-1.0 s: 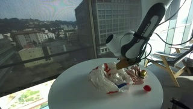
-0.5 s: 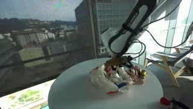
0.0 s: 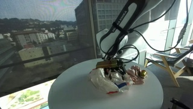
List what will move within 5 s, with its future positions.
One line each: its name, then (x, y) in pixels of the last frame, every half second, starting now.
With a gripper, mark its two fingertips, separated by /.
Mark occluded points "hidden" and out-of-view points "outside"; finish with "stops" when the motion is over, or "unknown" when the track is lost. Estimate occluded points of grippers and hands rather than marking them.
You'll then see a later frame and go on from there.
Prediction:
gripper: (123, 79)/(112, 79) (119, 86)/(109, 84) (120, 91)/(112, 87) (123, 89)/(115, 85) (124, 89)/(117, 85) (124, 89)/(118, 85) (121, 85)/(117, 84) (122, 82)/(113, 79) (122, 84)/(112, 81) (124, 87)/(114, 85) (123, 87)/(115, 86)

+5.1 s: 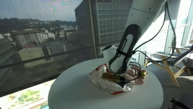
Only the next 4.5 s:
white plastic bag with red print: (111, 79) (110, 79) (107, 79) (103, 77) stops
blue sponge: (124, 84) (121, 84) (114, 81) (107, 73) (105, 63) (109, 52) (121, 58) (133, 66) (135, 70) (139, 82)
gripper: (122, 87)/(116, 86) (120, 87)/(115, 86) (112, 82)/(111, 82) (105, 76)/(105, 75) (100, 67)/(99, 67) (103, 54)/(102, 53) (118, 60)/(117, 59) (128, 69)/(127, 68) (131, 69)/(127, 66) (136, 66)/(125, 64)

